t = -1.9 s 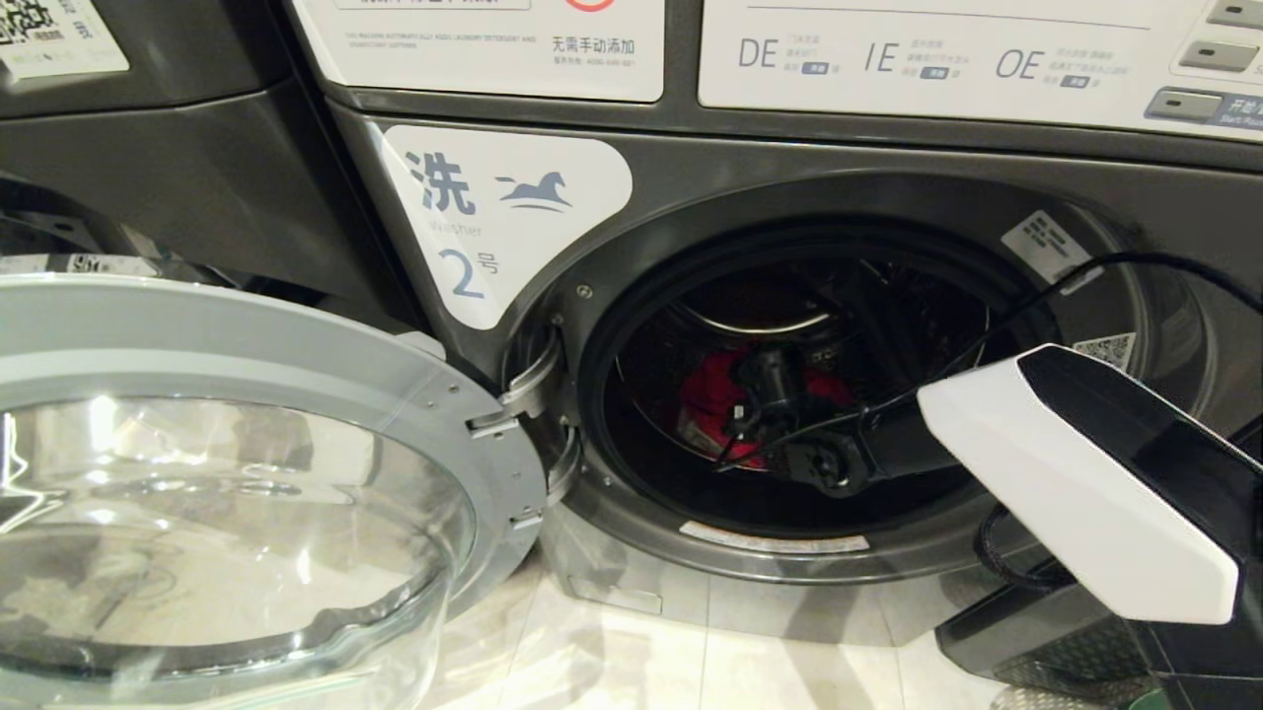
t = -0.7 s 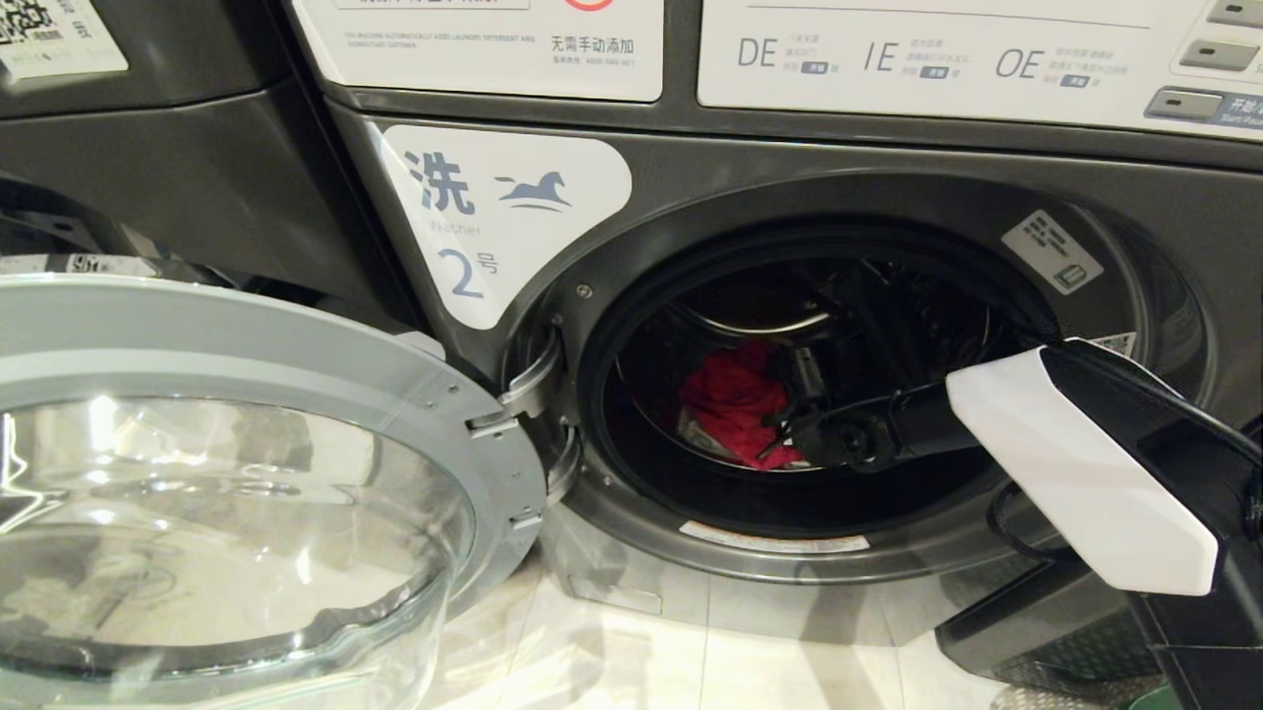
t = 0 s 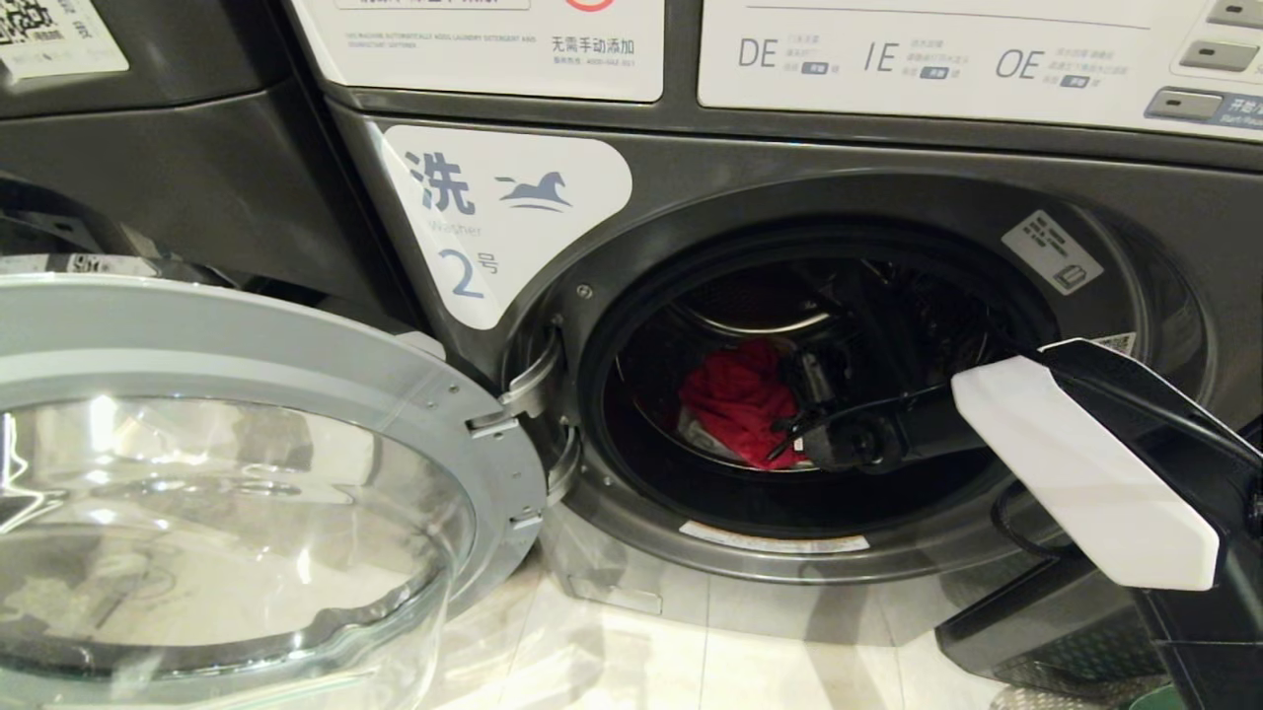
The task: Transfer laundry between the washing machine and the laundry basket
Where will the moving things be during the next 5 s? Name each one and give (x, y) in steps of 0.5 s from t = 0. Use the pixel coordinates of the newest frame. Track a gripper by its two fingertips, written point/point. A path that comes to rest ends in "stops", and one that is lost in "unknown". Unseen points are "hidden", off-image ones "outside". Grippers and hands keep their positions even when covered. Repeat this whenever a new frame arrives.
red garment: (744, 404) (734, 404) (722, 402) (709, 399) (701, 392) (699, 389) (705, 391) (708, 391) (708, 391) (710, 392) (725, 398)
white printed T-shirt: (726, 416) (716, 413) (705, 408) (692, 401) stops
right gripper: (782, 383)/(829, 377) (770, 385)/(816, 379) (756, 387)/(801, 381) (741, 388)/(788, 382) (732, 389)/(782, 383) (729, 389)/(777, 383) (736, 389)/(768, 385) (747, 389)/(760, 386) (750, 387)/(760, 385) (748, 370)/(758, 368) (761, 389)/(772, 385)

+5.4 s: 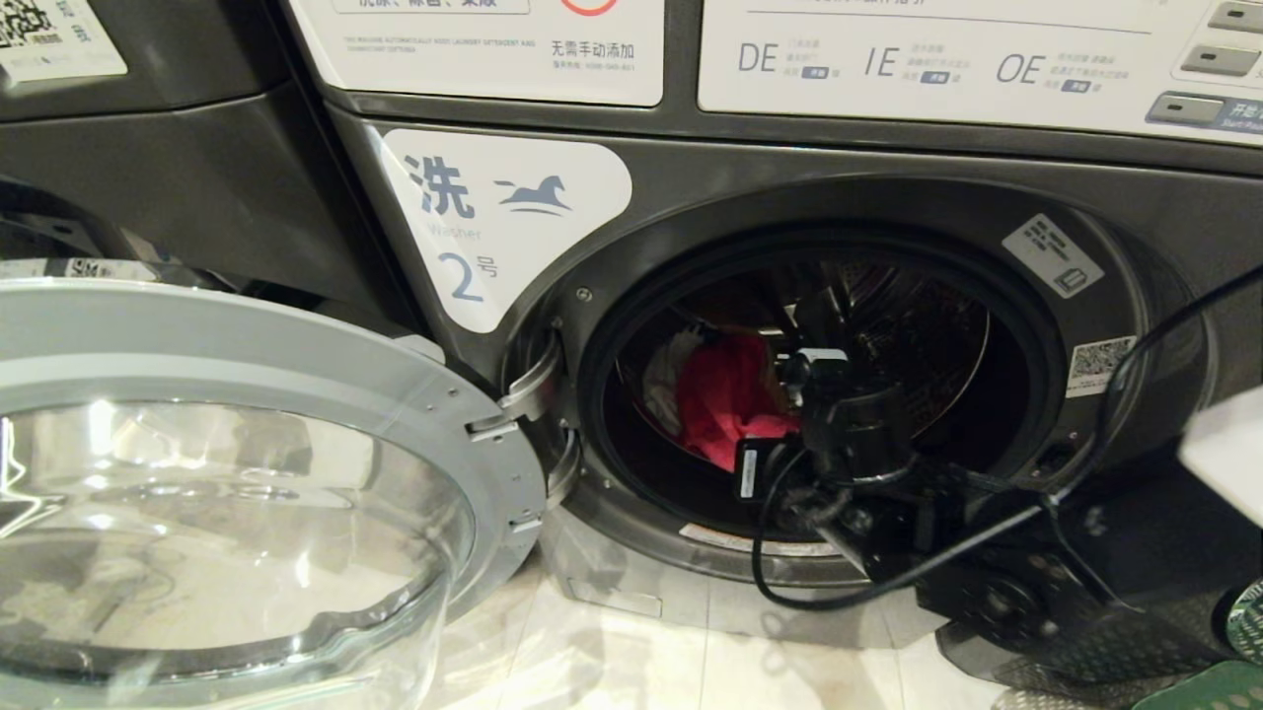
red garment: (738, 402) (876, 493) (1026, 639) (1091, 651) (1125, 611) (1167, 686) (1132, 648) (1089, 619) (1087, 618) (1129, 607) (1125, 602)
white printed T-shirt: (691, 391) (696, 392) (698, 395) (699, 396) (699, 396) (699, 396) (699, 396) (670, 396) (602, 397) (590, 398) (590, 398)
orange garment: (758, 396) (758, 396) (759, 399) (760, 400) (760, 400) (760, 400) (760, 400) (732, 398) (667, 393) (655, 394) (655, 394)
right gripper: (772, 406)/(783, 400) (902, 493)/(911, 482) outside outside outside outside outside outside outside outside outside

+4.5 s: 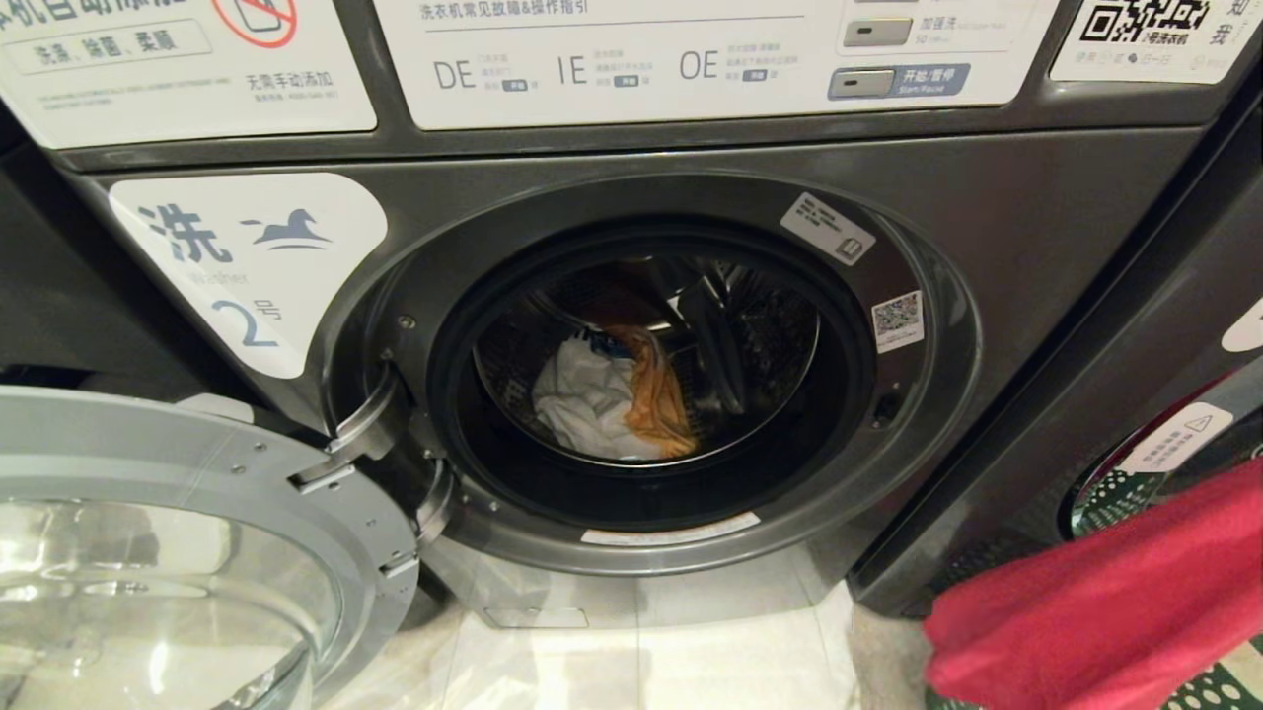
red garment: (1129, 607) (1125, 603) (1133, 627) (1146, 578) (1154, 584) (1161, 607) (1174, 603) (1173, 613) (1184, 641) (1172, 656) (1179, 671)

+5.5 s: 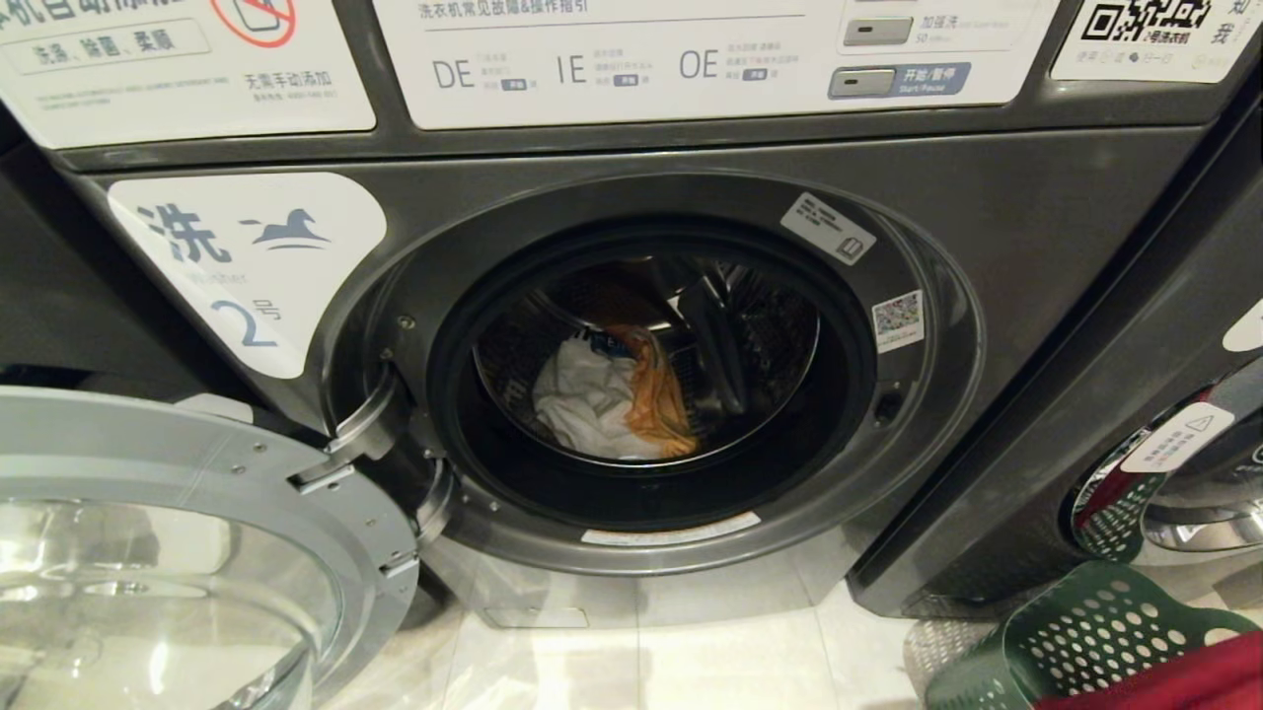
red garment: (1194, 686) (1074, 685) (1050, 684) (1050, 684) (1065, 692) hidden hidden hidden hidden hidden hidden
white printed T-shirt: (590, 398) (590, 398) (590, 398) (590, 398) (612, 396) (708, 399) (771, 402) stops
orange garment: (655, 394) (655, 394) (655, 394) (655, 394) (677, 394) (772, 404) (834, 412) stops
right gripper: outside outside outside (1046, 708)/(1037, 603) (1041, 708)/(1047, 596) (986, 682)/(1045, 581) (919, 628)/(1007, 548) (871, 566)/(954, 499) (823, 504)/(900, 450) (798, 457)/(870, 416) (789, 419)/(858, 394)

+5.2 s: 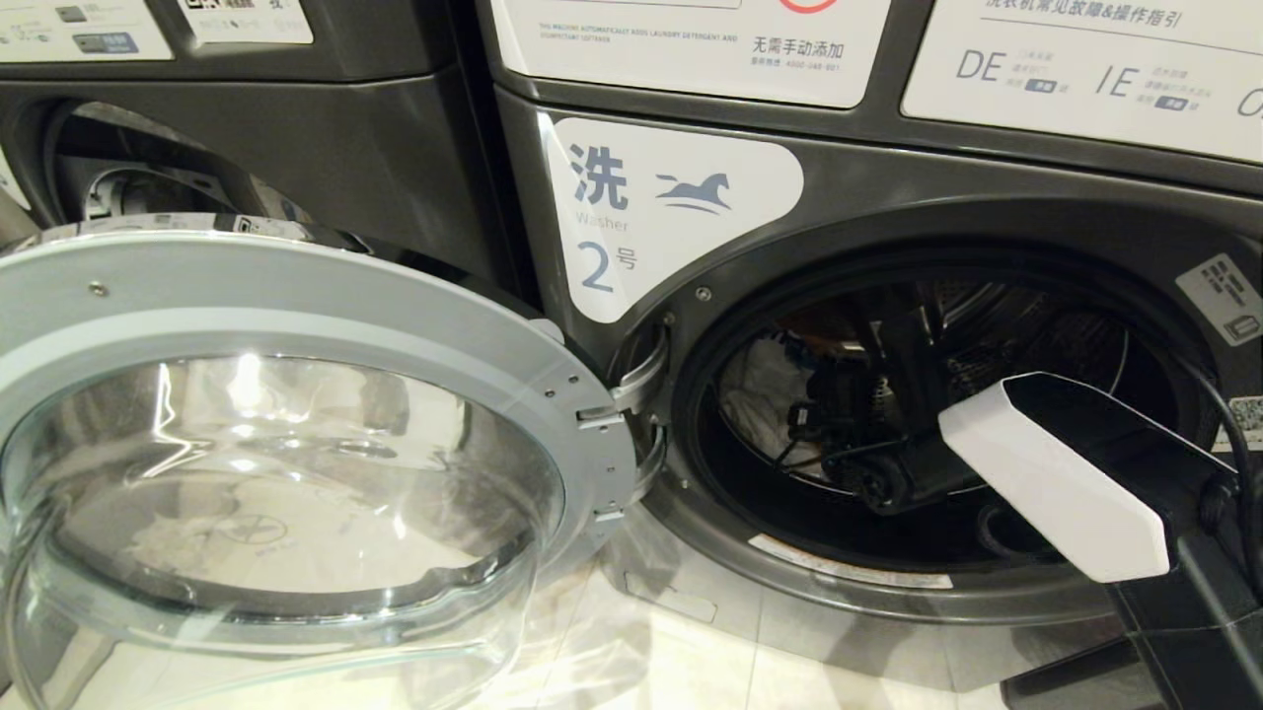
white printed T-shirt: (776, 402) (776, 402) (776, 402) (776, 402) (776, 402) (776, 402) (776, 402) (781, 402) (788, 413) (798, 432) (820, 465)
orange garment: (837, 412) (837, 412) (837, 412) (837, 412) (837, 412) (837, 412) (837, 412) (835, 410) (850, 422) (867, 445) (899, 491)
right gripper: (785, 404)/(853, 385) (791, 399)/(858, 385) (791, 408)/(856, 394) (803, 415)/(847, 406) (812, 417)/(840, 411) (820, 418)/(833, 414) (823, 412)/(835, 408) (823, 386)/(835, 382) (833, 385)/(845, 381) (847, 396)/(859, 392) (877, 443)/(889, 436)

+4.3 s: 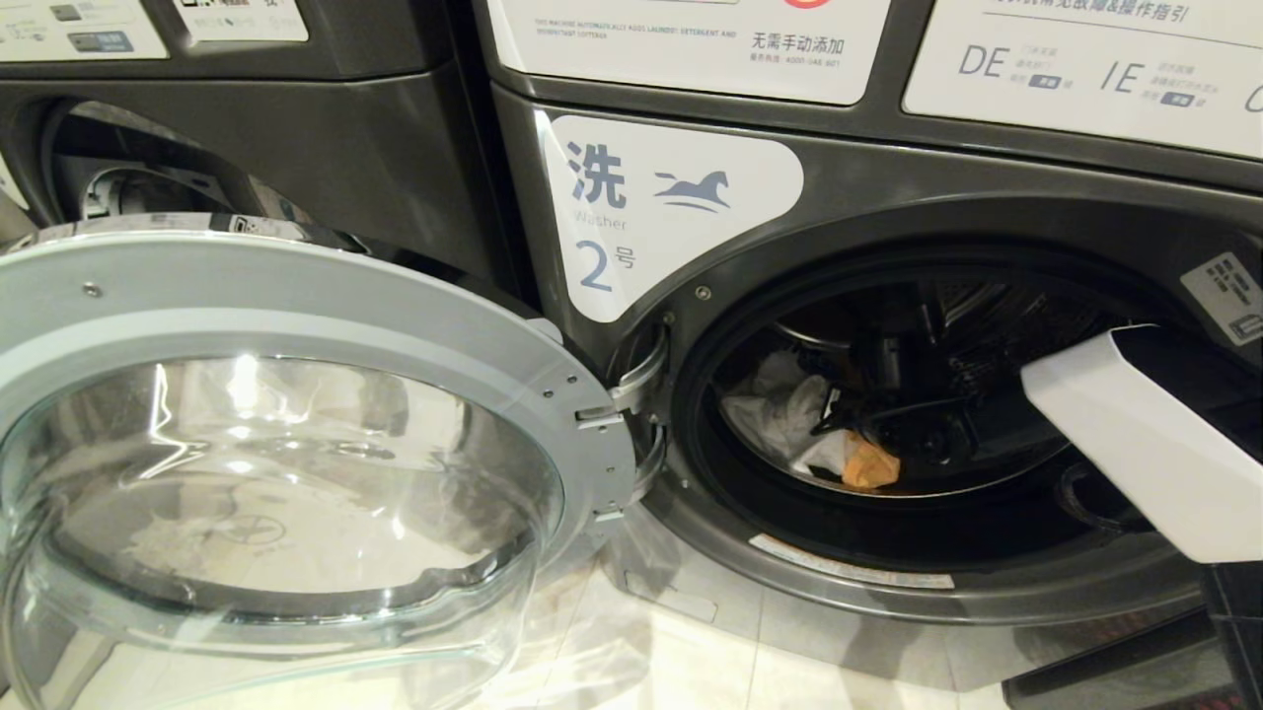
white printed T-shirt: (793, 420) (808, 455) (852, 492) (898, 518) (953, 544) (1011, 578) (1035, 607) (1058, 637) (1072, 635) (1062, 631) (1063, 628)
orange garment: (860, 430) (881, 476) (950, 523) (1015, 539) (1083, 540) (1139, 546) (1112, 545) (1085, 545) (1076, 546) (1069, 541) (1101, 538)
right gripper: (841, 385)/(853, 381) (861, 420)/(873, 414) (918, 483)/(930, 473) (990, 505)/(1001, 493) (1075, 516)/(1084, 503) (1149, 532)/(1156, 519) outside outside outside outside outside

